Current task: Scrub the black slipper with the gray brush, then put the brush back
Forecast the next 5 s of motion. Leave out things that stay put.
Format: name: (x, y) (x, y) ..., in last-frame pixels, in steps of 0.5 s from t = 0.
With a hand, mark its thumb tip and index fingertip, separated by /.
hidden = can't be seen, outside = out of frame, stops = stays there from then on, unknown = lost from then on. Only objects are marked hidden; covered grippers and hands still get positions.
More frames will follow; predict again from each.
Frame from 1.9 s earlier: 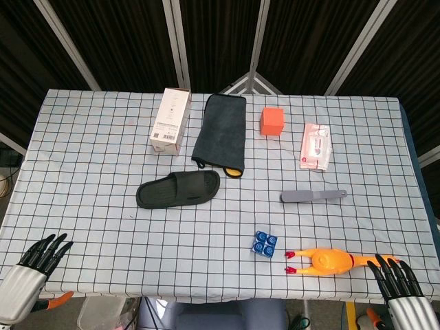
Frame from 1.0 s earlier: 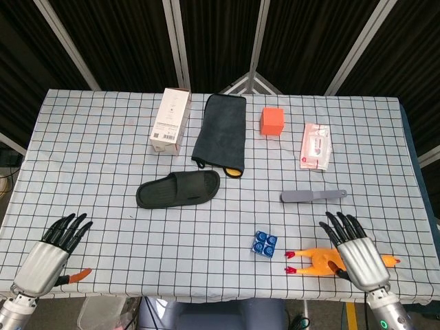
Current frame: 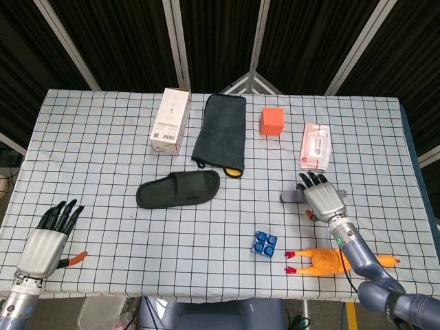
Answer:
gray brush: (311, 196) (311, 196) (311, 196) (311, 195) (311, 195) (313, 196) (310, 194) (309, 196) (299, 198) (272, 200) (230, 202)
left robot hand: (87, 253)/(84, 206) (87, 251)/(84, 205) (86, 249)/(83, 203) (85, 249)/(81, 203) (84, 249)/(81, 203) (84, 249)/(81, 203) (85, 249)/(81, 204) (85, 250)/(82, 204) (96, 246)/(98, 206) (120, 236)/(128, 205) (138, 228)/(147, 198)
right robot hand: (307, 211)/(297, 185) (302, 210)/(293, 185) (299, 208)/(290, 185) (296, 206)/(287, 185) (294, 204)/(287, 185) (296, 204)/(289, 186) (293, 204)/(286, 187) (291, 205)/(284, 187) (281, 207)/(274, 190) (255, 212)/(246, 195) (213, 215)/(203, 197)

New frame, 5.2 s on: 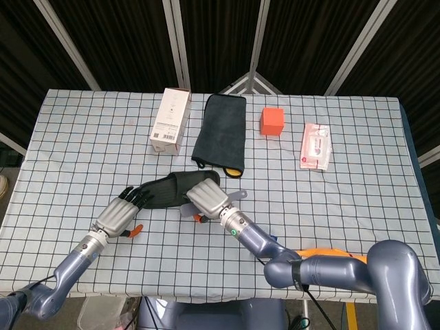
gray brush: (212, 203) (200, 198) (197, 190) (200, 186) (208, 185) (215, 185) (209, 188) (212, 189) (222, 186) (240, 182) (288, 191)
left robot hand: (142, 225)/(153, 196) (144, 225)/(154, 196) (146, 225)/(155, 197) (147, 225)/(156, 197) (147, 225)/(156, 197) (146, 225)/(156, 197) (147, 224)/(156, 196) (147, 224)/(156, 196) (148, 227)/(157, 195) (145, 231)/(151, 191) (120, 239)/(118, 191)
right robot hand: (195, 216)/(186, 198) (182, 210)/(174, 192) (178, 201)/(171, 182) (180, 196)/(174, 178) (188, 194)/(183, 177) (197, 192)/(191, 175) (190, 197)/(183, 180) (192, 197)/(186, 179) (201, 192)/(196, 175) (219, 187)/(213, 169) (265, 193)/(260, 175)

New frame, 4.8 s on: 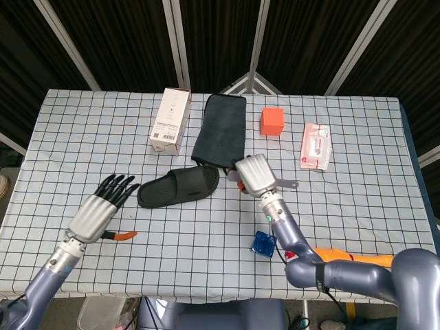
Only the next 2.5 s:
gray brush: (261, 180) (315, 205) (315, 224) (315, 221) (317, 214) (318, 214)
left robot hand: (137, 233)/(139, 185) (104, 245)/(98, 197) (106, 245)/(102, 198) (106, 244)/(101, 197) (106, 245)/(101, 198) (105, 251)/(102, 203)
right robot hand: (239, 184)/(234, 166) (292, 207)/(285, 190) (293, 230)/(284, 215) (294, 228)/(283, 210) (299, 223)/(281, 196) (304, 230)/(286, 195)

